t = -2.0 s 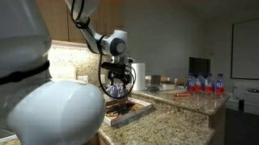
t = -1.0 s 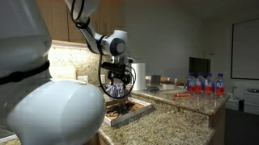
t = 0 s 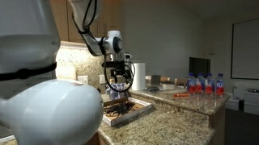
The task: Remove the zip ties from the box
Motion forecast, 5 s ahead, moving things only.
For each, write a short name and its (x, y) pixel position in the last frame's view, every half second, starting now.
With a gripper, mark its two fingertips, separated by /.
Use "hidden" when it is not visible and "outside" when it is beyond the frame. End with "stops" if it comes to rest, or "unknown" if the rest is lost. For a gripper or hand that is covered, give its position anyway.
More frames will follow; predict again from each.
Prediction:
gripper: (127, 84)/(117, 83) (127, 84)/(117, 83) (127, 84)/(117, 83) (129, 85)/(119, 85) (127, 92)/(118, 92) (128, 96)/(118, 97) (128, 97)/(118, 98) (129, 100)/(119, 101) (129, 103)/(120, 104) (129, 105)/(120, 105) (125, 105)/(121, 105)

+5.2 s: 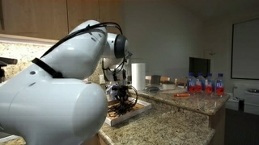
bundle of black zip ties: (121, 109) (121, 110) (121, 110) (119, 106) (117, 96) (117, 95) (121, 96) (128, 99) (136, 102) (142, 106) (146, 108)
gripper: (124, 105)/(122, 105) (123, 106)/(123, 106) (123, 106)/(123, 106) (123, 101)/(122, 101) (122, 93)/(121, 93) (122, 92)/(121, 92) (127, 92)/(126, 92) (133, 95)/(133, 95) (143, 101)/(143, 100) (150, 104)/(149, 104) (154, 107)/(153, 106)

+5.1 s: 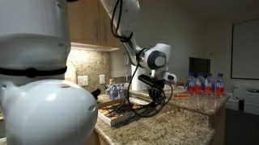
bundle of black zip ties: (146, 108) (150, 113) (152, 119) (154, 124) (155, 126) stops
gripper: (154, 107)/(154, 107) (158, 113)/(157, 112) (163, 118)/(162, 117) (164, 123)/(163, 122) (164, 124)/(164, 123) (166, 125)/(162, 122) (166, 124)/(158, 117) (165, 112)/(156, 106) (154, 99)/(146, 94) (139, 88)/(132, 86) (133, 88)/(125, 86)

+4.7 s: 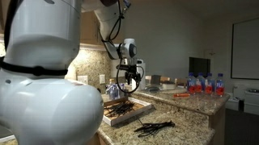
gripper: (137, 87)/(129, 85) (130, 89)/(123, 88) (130, 97)/(123, 95) (132, 102)/(125, 100) (132, 106)/(125, 105) (128, 106)/(124, 105) (125, 106)/(124, 106) (125, 106)/(124, 106) (122, 103)/(122, 103) (122, 102)/(122, 102) (122, 104)/(119, 103)

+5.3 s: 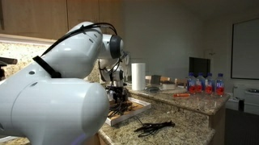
bundle of black zip ties: (119, 108) (119, 108) (119, 108) (119, 108) (119, 108) (118, 108) (118, 107) (118, 106) (117, 103) (117, 100) (116, 97)
gripper: (122, 106)/(117, 104) (121, 106)/(115, 104) (120, 101)/(114, 99) (120, 104)/(114, 102) (120, 106)/(114, 104) (120, 106)/(114, 104) (118, 106)/(116, 105) (117, 105)/(117, 105) (117, 105)/(116, 105) (116, 101)/(115, 101) (117, 98)/(116, 98)

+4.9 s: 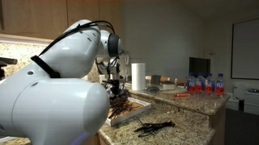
bundle of black zip ties: (116, 98) (117, 94) (118, 89) (118, 84) (117, 79) (122, 77) (126, 76) (129, 79) (133, 84) (138, 86) (142, 88)
gripper: (116, 99)/(116, 98) (118, 95)/(117, 95) (118, 91)/(118, 91) (119, 85)/(118, 85) (117, 79)/(117, 79) (123, 75)/(123, 75) (128, 76)/(127, 76) (129, 80)/(129, 80) (133, 88)/(132, 87) (140, 87)/(139, 86) (143, 92)/(143, 91)

